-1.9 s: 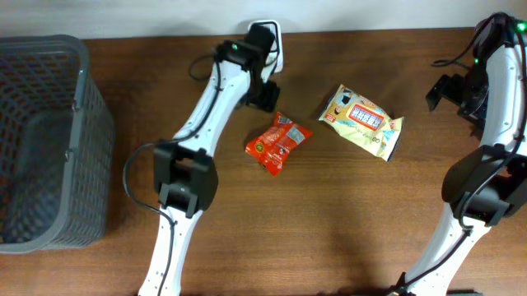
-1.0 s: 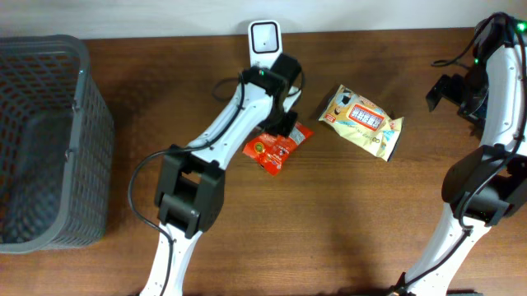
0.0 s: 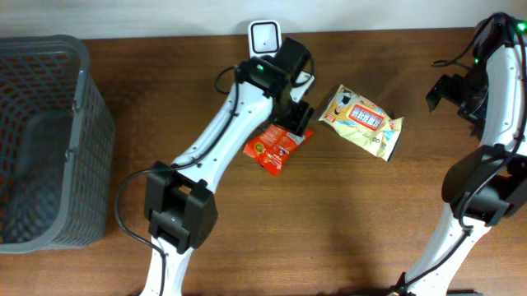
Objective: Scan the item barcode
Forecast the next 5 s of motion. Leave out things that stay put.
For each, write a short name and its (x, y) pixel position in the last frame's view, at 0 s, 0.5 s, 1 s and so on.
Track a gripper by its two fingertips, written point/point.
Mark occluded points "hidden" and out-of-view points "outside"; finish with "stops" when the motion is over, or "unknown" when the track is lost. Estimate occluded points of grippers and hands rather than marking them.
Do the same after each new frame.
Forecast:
red snack packet: (278, 144) (278, 144) (281, 132) (281, 132) (281, 132) (291, 130) (249, 87) (237, 93) (191, 79) (249, 107) (277, 110)
robot's left gripper: (280, 117)/(305, 127) (277, 145)/(278, 146) (251, 138)/(251, 138) (231, 103)/(270, 111) (234, 134)/(265, 130) (265, 134)/(277, 131) (238, 99)/(238, 99) (208, 57)/(208, 57) (209, 79)/(209, 79) (222, 105)/(223, 105) (244, 104)/(248, 105)

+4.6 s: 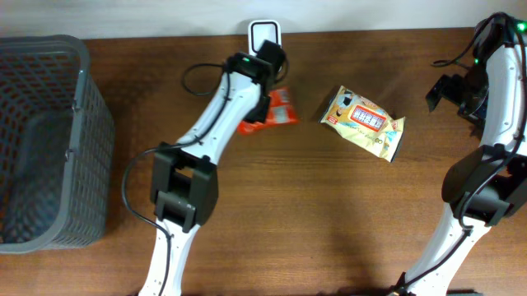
red snack packet: (270, 111) (279, 110) (287, 109) (289, 109) (289, 109) (289, 116) (322, 106) (330, 100) (311, 140) (315, 140) (318, 141)
yellow snack bag: (364, 123) (364, 123) (364, 123) (364, 123) (364, 123) (364, 123) (389, 121) (397, 119) stops
robot's left gripper: (241, 115)/(247, 117) (215, 99)/(242, 103) (189, 109)/(228, 105) (191, 120)/(229, 116) (189, 124)/(227, 120) (189, 123)/(228, 120) (190, 122)/(228, 119) (189, 124)/(227, 120) (208, 122)/(244, 116) (279, 122)/(308, 124) (312, 139)/(320, 141)
robot's right gripper: (433, 110)/(470, 131) (433, 110)/(470, 131) (412, 100)/(444, 127) (302, 58)/(336, 64) (291, 91)/(317, 92) (299, 107)/(302, 107) (347, 79)/(347, 79) (329, 106)/(334, 103) (294, 101)/(332, 94) (375, 79)/(412, 90) (374, 79)/(412, 90)

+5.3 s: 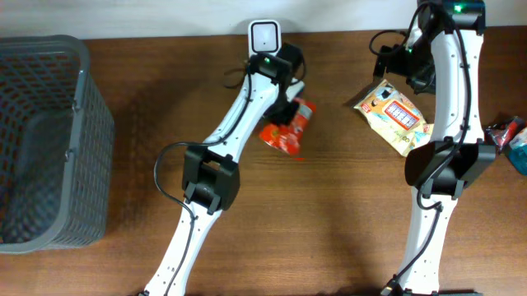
red snack packet: (287, 126) (216, 103) (229, 107) (259, 116) (260, 117) (260, 117) (256, 123) (266, 39) (354, 38) (430, 66) (498, 113)
robot's left gripper: (280, 122)/(282, 123) (190, 79)/(190, 79) (242, 121)/(243, 122) (229, 77)/(270, 78) (160, 60)/(201, 48) (135, 74)/(174, 59) stops
robot's right gripper: (374, 79)/(412, 90) (374, 79)/(412, 90) (374, 79)/(412, 90) (374, 79)/(412, 90) (341, 63)/(371, 82) (247, 110)/(271, 123) (258, 128)/(270, 132) (275, 43)/(276, 44) (283, 47)/(283, 48) outside outside

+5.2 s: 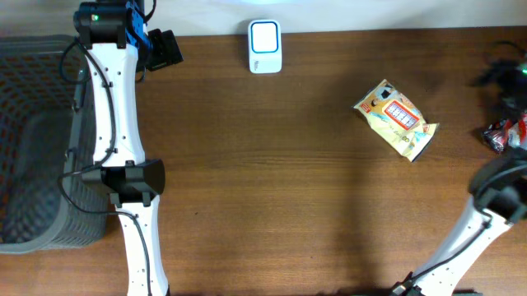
yellow snack bag: (397, 119) (382, 119) (357, 118) (353, 120) (322, 95) (287, 89) (276, 96) (273, 84) (264, 49) (269, 42) (397, 64)
robot's right gripper: (462, 82)/(483, 102) (397, 138)/(415, 138) (362, 111)/(379, 117) (352, 132)/(364, 130) (317, 98)/(317, 98) (274, 106)/(274, 106) (276, 109)/(277, 108) (276, 85)/(276, 85) (258, 43)/(260, 43) (262, 55)/(263, 56) (474, 71)/(475, 72)

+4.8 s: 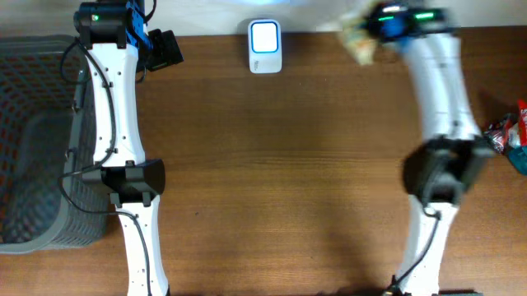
yellow snack bag: (362, 35) (466, 124) (486, 145) stops
robot's right gripper: (373, 30)/(373, 31) (511, 123)/(524, 140) outside (405, 203)/(449, 228) (394, 208)/(437, 228) (371, 198)/(417, 190) (360, 187)/(402, 180) (367, 176)/(410, 169) (366, 180)/(409, 175) stops

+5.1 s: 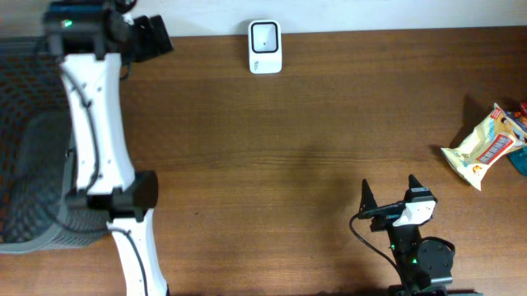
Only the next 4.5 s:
robot's left gripper: (122, 60)/(165, 44) (163, 86)/(210, 87) (133, 189)/(183, 190) (154, 172)/(201, 185) (143, 178)/(190, 185) (141, 187)/(185, 188) stops

